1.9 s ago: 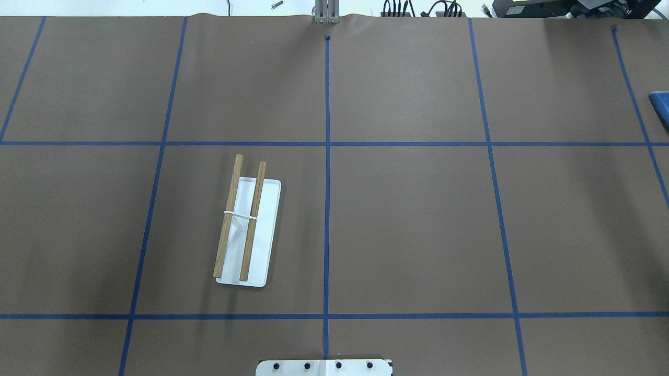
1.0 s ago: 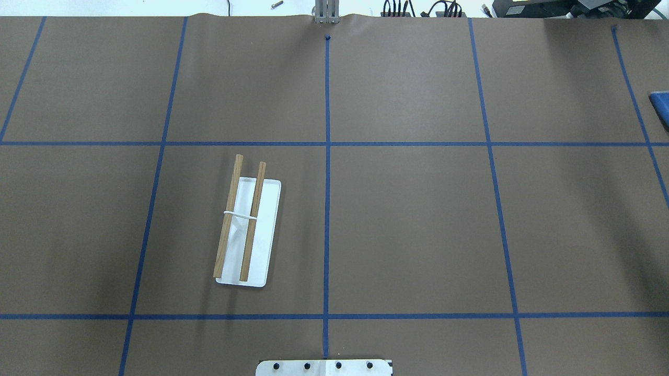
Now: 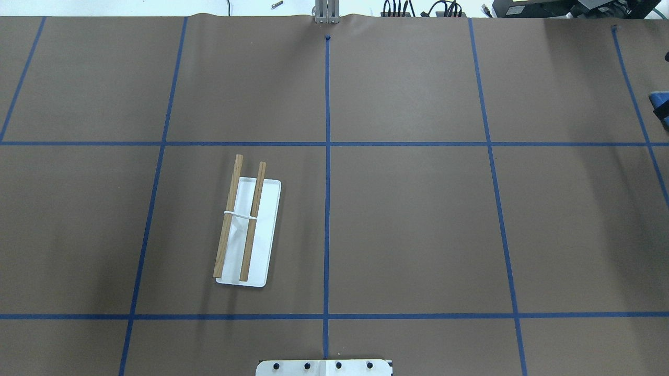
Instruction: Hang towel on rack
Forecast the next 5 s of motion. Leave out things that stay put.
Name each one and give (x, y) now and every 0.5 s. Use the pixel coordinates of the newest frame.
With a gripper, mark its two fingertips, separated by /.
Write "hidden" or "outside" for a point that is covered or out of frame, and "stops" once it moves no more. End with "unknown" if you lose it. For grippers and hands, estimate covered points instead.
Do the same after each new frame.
blue towel: (662, 108) (662, 108) (662, 108) (662, 108) (662, 108) (662, 108) (662, 108) (663, 102) (661, 87) (651, 82) (609, 72)
robot's right gripper: (663, 115)/outside (661, 119)/outside outside outside outside outside outside outside outside outside (644, 48)/(645, 48)

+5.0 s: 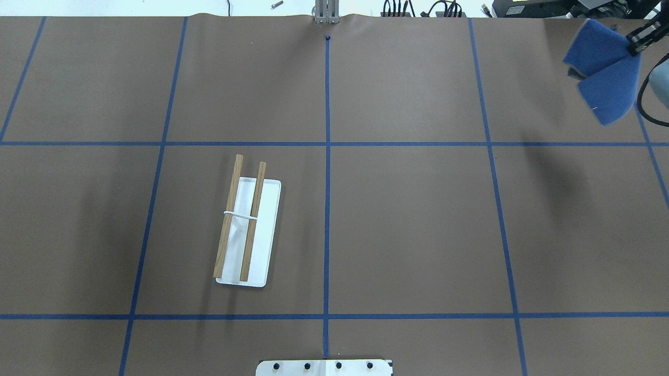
blue towel: (605, 71) (526, 79) (464, 101) (412, 132) (384, 141) (365, 141) (344, 135) (334, 135) hidden hidden (304, 151)
robot's left gripper: outside (20, 48)/(49, 36) (147, 69)/(173, 35) (226, 102)/(252, 63) (270, 129)/(297, 91) (290, 138)/(316, 99) (300, 134)/(325, 95) (312, 132)/(327, 108) (321, 121)/(322, 120) (321, 118)/(321, 118) (301, 123)/(302, 122)
robot's right gripper: (637, 48)/(638, 48) (548, 59)/(550, 58) (482, 85)/(483, 85) (425, 122)/(426, 120) (386, 128)/(386, 126) (366, 125)/(366, 124) (355, 131)/(356, 129) (350, 133)/(351, 132) (350, 133)/(351, 132) (357, 138)/(368, 126) (383, 126)/(421, 98)

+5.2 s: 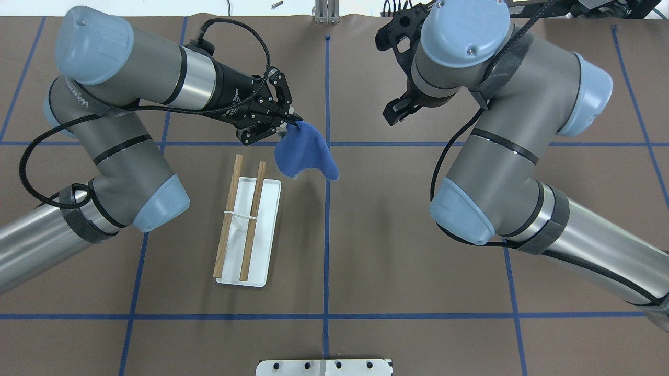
blue towel: (304, 151) (313, 188) (287, 206) (257, 197) (251, 194) (247, 190) stops
robot's left gripper: (298, 122)/(299, 121) (300, 163)/(301, 162) (276, 177)/(276, 176) (225, 177)/(226, 176) (206, 180)/(206, 180) (192, 175)/(193, 174) (173, 170)/(192, 153) (115, 135)/(149, 117) (25, 99)/(68, 96) outside outside
robot's right gripper: (400, 116)/(439, 89) (437, 96)/(476, 75) (504, 63)/(540, 44) (577, 57)/(609, 35) (612, 59)/(644, 36) (641, 59)/outside (662, 64)/outside outside outside outside outside

